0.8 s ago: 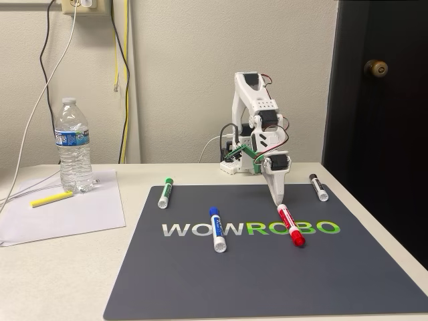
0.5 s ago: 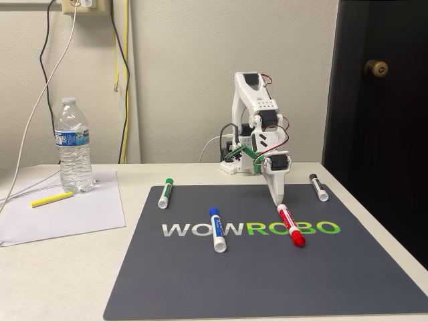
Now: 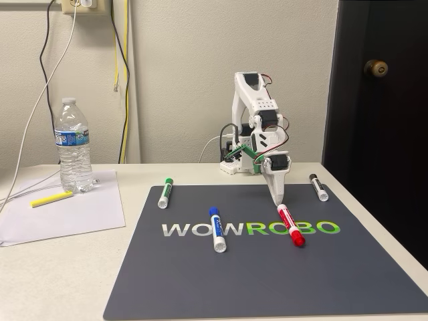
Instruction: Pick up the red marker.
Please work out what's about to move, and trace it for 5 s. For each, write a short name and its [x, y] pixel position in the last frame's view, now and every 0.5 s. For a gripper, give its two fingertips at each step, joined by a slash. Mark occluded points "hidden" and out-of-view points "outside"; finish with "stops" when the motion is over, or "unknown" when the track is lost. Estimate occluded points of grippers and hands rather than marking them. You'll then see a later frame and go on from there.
red marker: [291, 225] [291, 225] [291, 225] [291, 225] [291, 225] [291, 225] [291, 225] [289, 225] [288, 225] [290, 207] [298, 205]
white robot gripper: [276, 205]/[279, 206] [275, 205]/[278, 206] [272, 197]/[275, 199] [275, 187]/[278, 187] [279, 189]/[284, 189] [279, 205]/[297, 204] [280, 218]/[307, 217] [281, 224]/[302, 223] [282, 226]/[295, 226] [286, 217]/[296, 217] [290, 186]/[297, 184]

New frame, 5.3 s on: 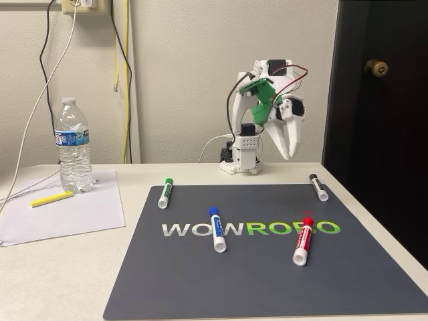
red marker: [304, 241] [301, 241] [301, 241] [301, 241] [301, 241] [301, 241] [295, 239] [294, 239] [288, 200] [277, 139] [267, 124]
white robot gripper: [287, 160]/[292, 157] [282, 167]/[287, 165] [278, 200]/[284, 199] [281, 216]/[292, 215] [285, 227]/[304, 228] [290, 239]/[316, 240] [290, 239]/[304, 241] [290, 239]/[304, 241] [286, 200]/[296, 201] [277, 139]/[282, 139] [267, 124]/[271, 123]

